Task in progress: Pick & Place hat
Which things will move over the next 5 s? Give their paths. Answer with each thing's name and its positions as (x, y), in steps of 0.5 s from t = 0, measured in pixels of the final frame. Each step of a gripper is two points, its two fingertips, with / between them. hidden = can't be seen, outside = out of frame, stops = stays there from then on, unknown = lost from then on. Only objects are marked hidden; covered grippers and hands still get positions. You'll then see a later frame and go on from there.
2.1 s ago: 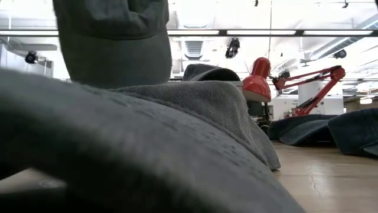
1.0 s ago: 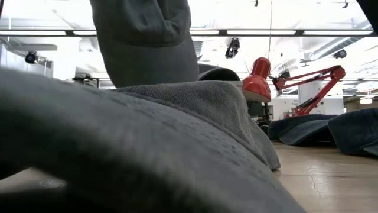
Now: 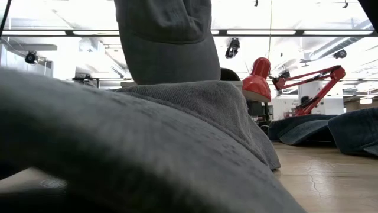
gray baseball cap: (166, 32) (172, 35) (177, 30) (174, 31) (190, 38) (206, 11) (207, 3) (215, 1) (213, 13) (217, 21) (216, 31)
robot's left gripper: outside outside outside outside outside outside outside (139, 19)/(145, 10) (137, 30)/(141, 24) (139, 12)/(142, 1) (126, 20)/(127, 6)
robot's right gripper: outside outside outside outside outside outside outside outside outside outside (224, 3)/(224, 3)

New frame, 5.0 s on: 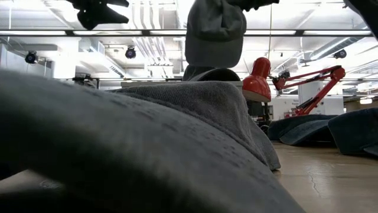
gray baseball cap: (216, 31) (215, 42) (213, 50) (211, 60) (211, 68) stops
robot's left gripper: (126, 20)/(127, 6) (126, 24)/(126, 9) (126, 24)/(126, 9) (126, 23)/(127, 7) (128, 24)/(129, 8) (133, 28)/(134, 11) stops
robot's right gripper: (224, 3)/(224, 3) (221, 19)/(221, 19) (218, 30)/(218, 30) (214, 46)/(214, 46) (212, 65)/(212, 67) (213, 67)/(212, 71) (217, 62)/(217, 69) (219, 51)/(219, 56) (216, 46)/(214, 51) (207, 54)/(206, 56) (205, 68)/(204, 70)

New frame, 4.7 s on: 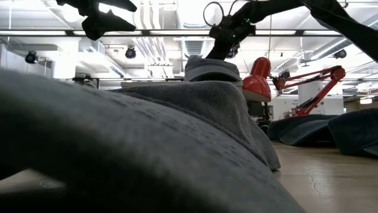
robot's left gripper: (133, 28)/(135, 10) (133, 28)/(135, 10) (134, 27)/(135, 9) (134, 26)/(134, 9) (134, 26)/(134, 8) (134, 26)/(134, 8) (131, 31)/(128, 12) (127, 30)/(118, 10) (109, 31)/(92, 8) (93, 38)/(73, 16) (91, 43)/(72, 21)
robot's right gripper: (206, 59)/(205, 62) (205, 72)/(204, 74) (207, 69)/(206, 72) (208, 66)/(208, 70) (209, 59)/(209, 63) (216, 24)/(213, 29) outside outside outside/(240, 17) (240, 48)/(239, 70) (228, 59)/(231, 84)

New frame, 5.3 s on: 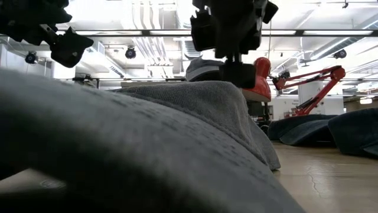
gray baseball cap: (145, 142) (145, 142) (147, 141) (151, 140) (154, 139) (172, 122) (192, 99) (204, 62) (215, 25) (221, 7) (220, 17)
robot's right gripper: (224, 57)/(228, 90) (223, 88)/(228, 114) (218, 99)/(224, 116) (221, 144)/(228, 153) (228, 154)/(231, 157) (234, 100)/(234, 100) (231, 14)/(231, 14) outside outside outside outside

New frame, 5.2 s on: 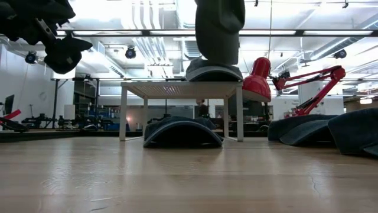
gray baseball cap: (220, 21) (220, 13) (220, 5) (219, 13) (216, 25) (212, 40) (213, 47) (215, 51) (215, 55) (213, 57) (213, 59)
robot's right gripper: outside outside outside outside (222, 1)/(222, 1) (218, 17)/(218, 17) (220, 32)/(220, 32) (225, 40)/(225, 40) (224, 43)/(224, 43) (217, 46)/(220, 49) (211, 53)/(215, 56)

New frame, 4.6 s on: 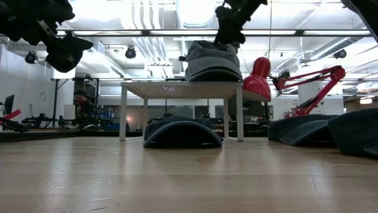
robot's right gripper: (215, 44)/(217, 48) (210, 56)/(213, 59) (209, 59)/(212, 62) (214, 45)/(218, 49) (227, 24)/(229, 30) (243, 8)/(243, 16) outside/(247, 10) outside/(269, 12) (315, 24)/(313, 37) (323, 54)/(326, 59) (333, 84)/(340, 86)

